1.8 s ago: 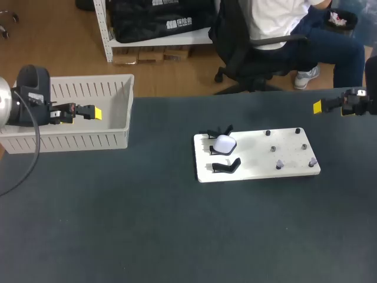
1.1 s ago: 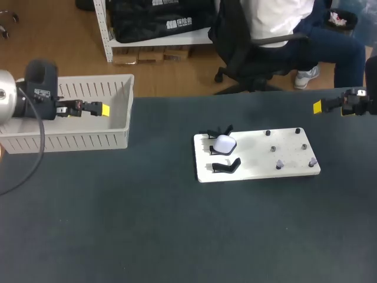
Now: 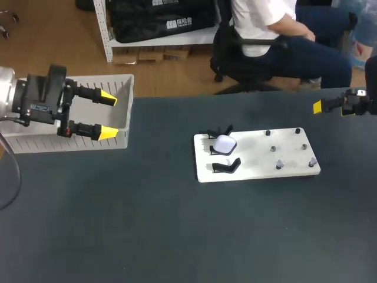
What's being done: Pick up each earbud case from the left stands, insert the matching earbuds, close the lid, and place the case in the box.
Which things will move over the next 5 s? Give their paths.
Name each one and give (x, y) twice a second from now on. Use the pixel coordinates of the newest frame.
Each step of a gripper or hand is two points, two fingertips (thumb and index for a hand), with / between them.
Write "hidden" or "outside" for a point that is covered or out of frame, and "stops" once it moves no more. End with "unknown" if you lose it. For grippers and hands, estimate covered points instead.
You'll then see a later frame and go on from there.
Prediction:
lavender earbud case: (224, 144) (224, 144) (224, 144) (224, 144) (224, 144) (224, 144) (224, 144) (224, 144) (225, 144) (224, 141) (223, 136)
hand on the left: (313, 37)/(313, 42) (293, 53)/(290, 60) (277, 64)/(272, 71) (281, 59)/(275, 67) (237, 24)/(232, 29) outside outside outside outside outside outside
robot's left gripper: (115, 103)/(116, 131) (149, 109)/(154, 134) (181, 120)/(187, 145) (186, 120)/(191, 144) (197, 126)/(199, 151) (209, 129)/(209, 153) (217, 133)/(217, 155) (222, 137)/(223, 155) (224, 140)/(225, 152) (226, 142)/(226, 151) (227, 143)/(227, 148)

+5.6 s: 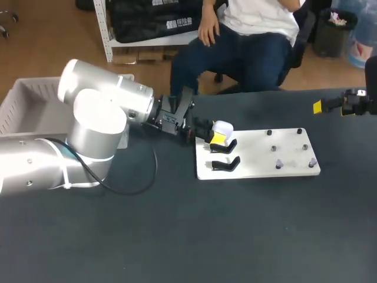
lavender earbud case: (222, 130) (233, 119) (256, 110) (264, 111) (269, 116) (269, 117) (257, 115) (240, 113) (223, 111) (226, 109) (226, 108)
hand on the left: (219, 35)/(214, 44) (240, 65)/(241, 75) (236, 51)/(235, 60) (222, 27)/(219, 35) (211, 35)/(204, 42) stops
robot's left gripper: (223, 133)/(224, 138) (234, 121)/(235, 127) (255, 113)/(256, 119) (263, 113)/(264, 119) (268, 120)/(268, 126) (268, 121)/(268, 128) (260, 120)/(260, 126) (235, 115)/(234, 121) (228, 113)/(228, 119) (231, 111)/(231, 117) (231, 111)/(231, 117)
robot's right gripper: (317, 110)/(343, 112) (301, 119)/(326, 118) (282, 129)/(306, 127) (278, 129)/(302, 127) (278, 126)/(302, 123) (278, 124)/(302, 122) (283, 114)/(307, 111) (300, 127)/(326, 120) (308, 141)/(337, 131) (312, 141)/(344, 132) (311, 142)/(346, 130)

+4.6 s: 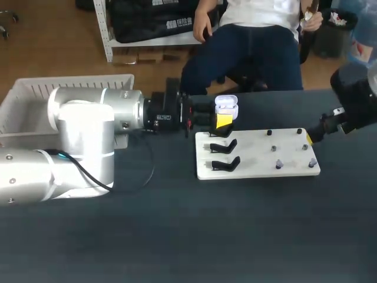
lavender earbud: (313, 162) (313, 162) (313, 162) (313, 162) (313, 162) (313, 162) (313, 162) (313, 162) (313, 162) (313, 162) (311, 154)
robot's right gripper: (312, 141)/(345, 131) (311, 142)/(346, 130) (309, 145)/(346, 132) (304, 167)/(336, 150) (303, 170)/(332, 153) (307, 170)/(325, 160) (311, 168)/(322, 161) (311, 169)/(318, 165) (310, 166)/(319, 162) (312, 164)/(317, 161) (307, 154)/(314, 152)

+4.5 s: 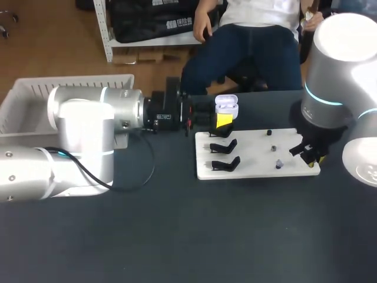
lavender earbud: (313, 162) (311, 154) (309, 146) (300, 140) (287, 136) (265, 107) (242, 96) (234, 95) (229, 96) (228, 97) (231, 95)
robot's right gripper: (312, 164)/(317, 161) (307, 154)/(314, 152) (309, 148)/(316, 146) (293, 143)/(301, 144) (287, 137)/(293, 141) (263, 108)/(269, 111) (241, 97)/(247, 100) (231, 93)/(238, 95) (228, 98)/(235, 100) (228, 98)/(234, 100) (230, 96)/(237, 98)

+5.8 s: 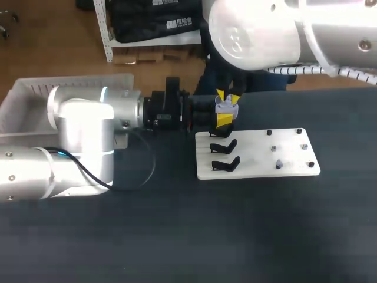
robot's right gripper: (228, 100)/(235, 102) (228, 101)/(234, 103) (228, 100)/(235, 102) (231, 102)/(237, 104) (231, 105)/(237, 107) (228, 107)/(238, 110) (225, 98)/(240, 102) (232, 110)/(274, 119) (252, 121)/(295, 131) (253, 122)/(296, 133) (263, 140)/(303, 150)

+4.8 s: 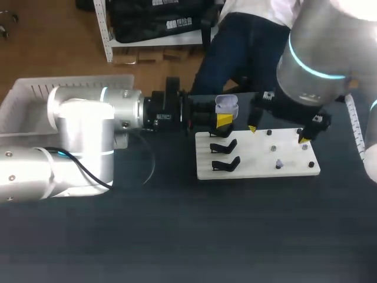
robot's right gripper: (258, 130)/(300, 140) (268, 153)/(306, 165) (268, 157)/(303, 171) (268, 159)/(302, 173) (273, 164)/(295, 172) (272, 165)/(288, 171) (272, 164)/(288, 170) (272, 164)/(287, 169) (273, 163)/(287, 168) (274, 165)/(286, 169) (275, 166)/(286, 170)

